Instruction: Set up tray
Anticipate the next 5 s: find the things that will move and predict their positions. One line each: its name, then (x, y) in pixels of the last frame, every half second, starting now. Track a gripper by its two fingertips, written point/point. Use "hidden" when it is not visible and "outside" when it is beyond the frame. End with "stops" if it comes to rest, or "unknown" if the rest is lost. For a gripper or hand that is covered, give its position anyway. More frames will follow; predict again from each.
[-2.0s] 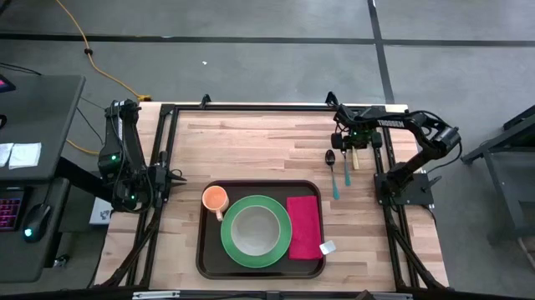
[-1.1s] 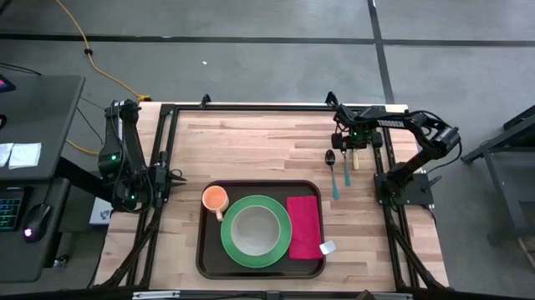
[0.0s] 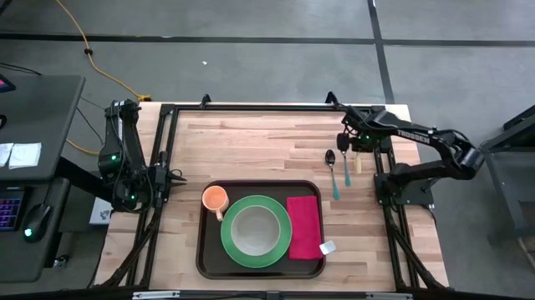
knife with cream handle: (358, 150) (348, 162) (339, 175) (328, 185) (319, 193) (315, 205) (311, 217) (307, 218) (303, 220) stops
robot's right gripper: (357, 151)/(358, 151) (348, 162)/(349, 162) (338, 176)/(340, 177) (325, 186)/(326, 186) (316, 192)/(318, 192) (307, 214)/(309, 214) (308, 217)/(309, 217) (308, 215)/(310, 215) (306, 214)/(308, 214) (305, 213)/(307, 213) (308, 221)/(311, 220)

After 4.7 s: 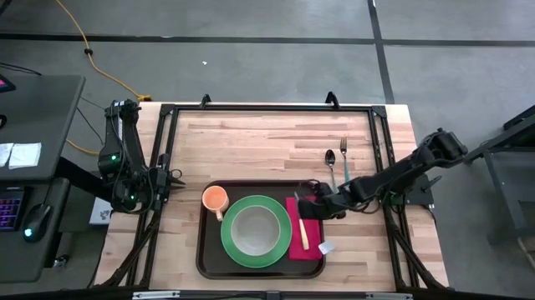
robot's right gripper: (304, 217)/(306, 217) (309, 222)/(311, 222) (307, 229)/(310, 228) (304, 231)/(306, 231) (299, 232)/(302, 231) (300, 235)/(304, 233) (299, 236)/(306, 234) (300, 240)/(307, 237) stops

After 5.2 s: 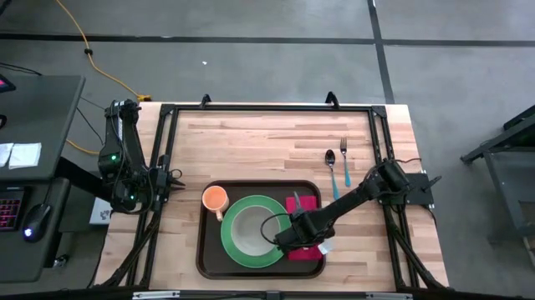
robot's right gripper: (299, 242)/(307, 239) (301, 241)/(305, 240) (302, 242)/(306, 241) (300, 240)/(304, 239) (303, 246)/(307, 245) (298, 252)/(302, 251) (304, 247)/(308, 246) stops

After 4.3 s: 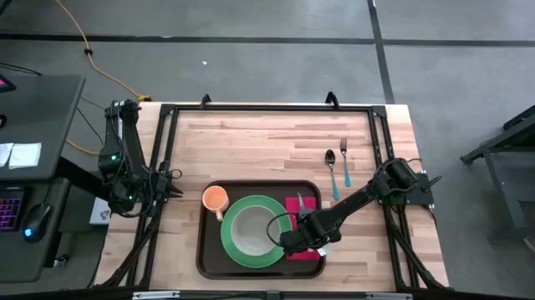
robot's right gripper: (306, 242)/(310, 242) (306, 243)/(310, 242) (307, 246)/(311, 246) (308, 248)/(312, 247) (306, 248)/(312, 247) (303, 248)/(314, 246) (303, 249)/(313, 247) (301, 251)/(309, 250) (300, 249)/(308, 248) (310, 244)/(319, 242) (323, 224)/(332, 222)

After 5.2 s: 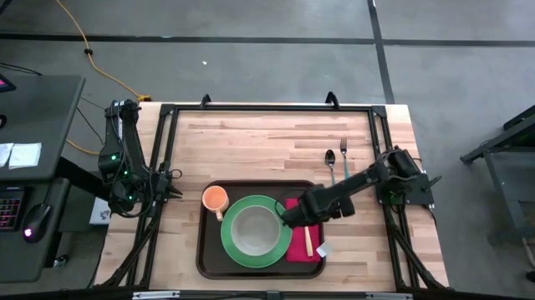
robot's right gripper: (324, 215)/(332, 213) (322, 194)/(330, 192) (328, 182)/(337, 181) (327, 173)/(336, 172) (328, 166)/(336, 165) (333, 185)/(341, 184) (332, 186)/(340, 185) (331, 181)/(338, 180) (331, 175)/(338, 175) (332, 174)/(335, 174) (333, 174)/(334, 174)

